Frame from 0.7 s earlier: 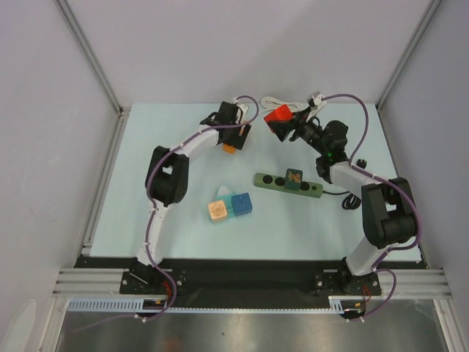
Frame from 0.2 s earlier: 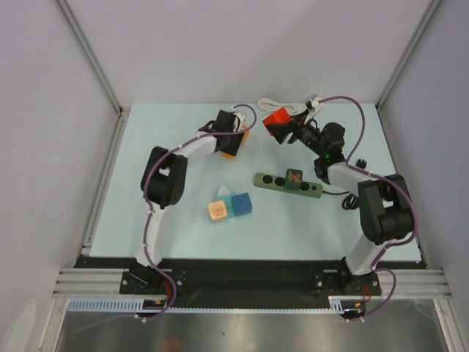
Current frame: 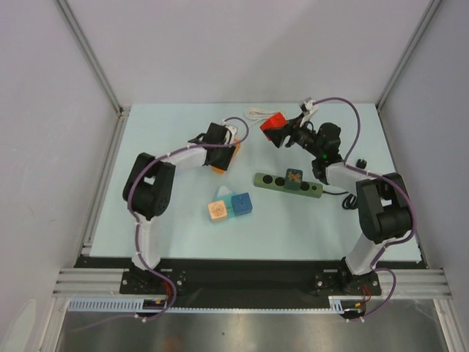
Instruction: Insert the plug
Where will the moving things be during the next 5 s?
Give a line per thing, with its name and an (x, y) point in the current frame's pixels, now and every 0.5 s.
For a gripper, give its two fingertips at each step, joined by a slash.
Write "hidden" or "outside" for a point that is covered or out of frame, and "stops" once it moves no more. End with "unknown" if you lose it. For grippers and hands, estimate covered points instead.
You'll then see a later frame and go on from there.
red cube plug: (274, 125) (243, 134) (228, 141) stops
robot's left gripper: (216, 162)/(226, 166) (200, 161)/(218, 164) (190, 169)/(206, 165) (199, 168)/(212, 161) (199, 164)/(211, 157) (199, 162)/(210, 155) (199, 162)/(211, 154) (199, 161)/(211, 154) (201, 159)/(212, 152) (203, 157)/(213, 149) (212, 146)/(215, 143)
robot's right gripper: (265, 130)/(275, 123) (233, 141)/(241, 132) (225, 156)/(231, 145) (226, 153)/(231, 142) (222, 152)/(227, 140) stops

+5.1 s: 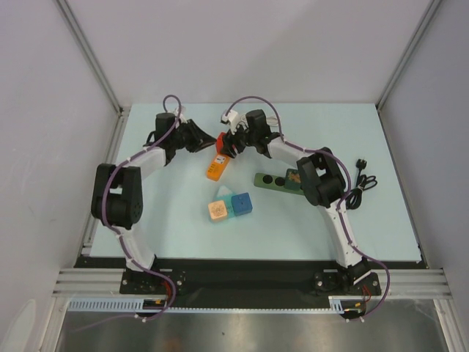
robot's left gripper: (214, 142)/(216, 140) (220, 136)/(221, 134) (222, 135)/(223, 134) (222, 135)/(224, 134) (222, 135)/(224, 134) (227, 137)/(229, 135) (228, 137)/(230, 136) (228, 138)/(230, 136) (229, 137)/(231, 136) (225, 120)/(230, 118) (198, 131)/(216, 136)
robot's right gripper: (221, 152)/(227, 142) (221, 154)/(229, 143) (223, 156)/(234, 143) (226, 151)/(237, 137) (234, 134)/(234, 134) (232, 142)/(232, 142) (233, 142)/(233, 142) (234, 144)/(234, 144) (233, 145)/(233, 145) (228, 126)/(239, 121) (241, 146)/(265, 137)

